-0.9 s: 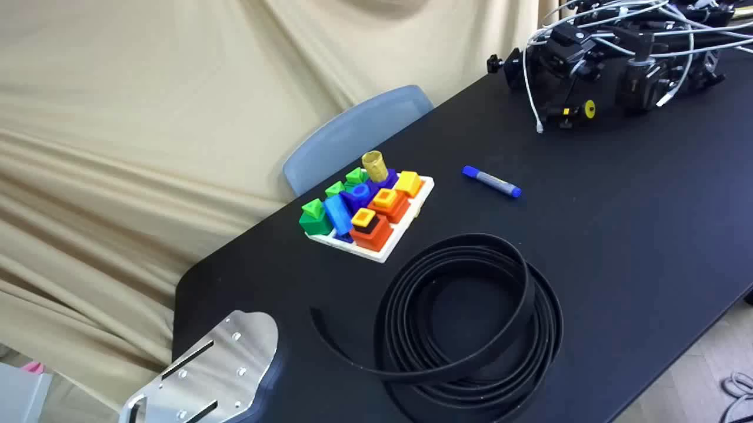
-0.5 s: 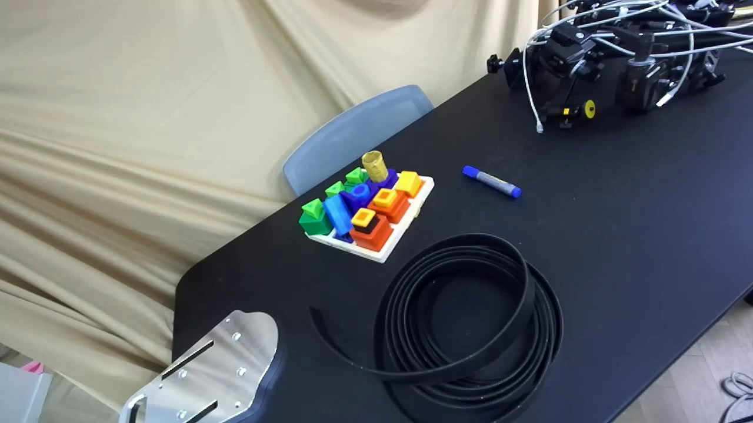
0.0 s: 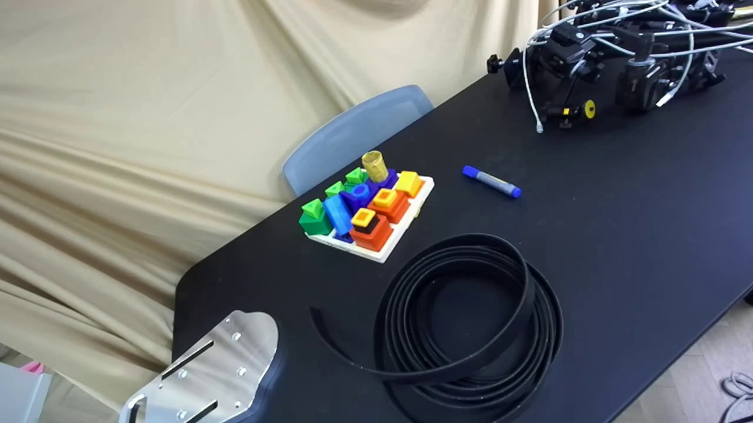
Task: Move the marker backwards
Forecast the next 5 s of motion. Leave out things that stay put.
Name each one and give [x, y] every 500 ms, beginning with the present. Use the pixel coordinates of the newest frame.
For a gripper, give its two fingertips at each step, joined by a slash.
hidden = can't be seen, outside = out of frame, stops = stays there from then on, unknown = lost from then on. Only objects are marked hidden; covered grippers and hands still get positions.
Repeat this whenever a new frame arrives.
blue-capped marker: [492, 181] [492, 181] [492, 181] [492, 181] [492, 181] [492, 181] [492, 181] [492, 181] [493, 182] [500, 180] [522, 170]
black robot gripper: outside outside outside outside [558, 98]/[592, 81] [529, 131]/[560, 114] [500, 164]/[528, 147] [477, 189]/[501, 173] [482, 184]/[496, 173] [490, 176]/[498, 171] [510, 167]/[518, 161]

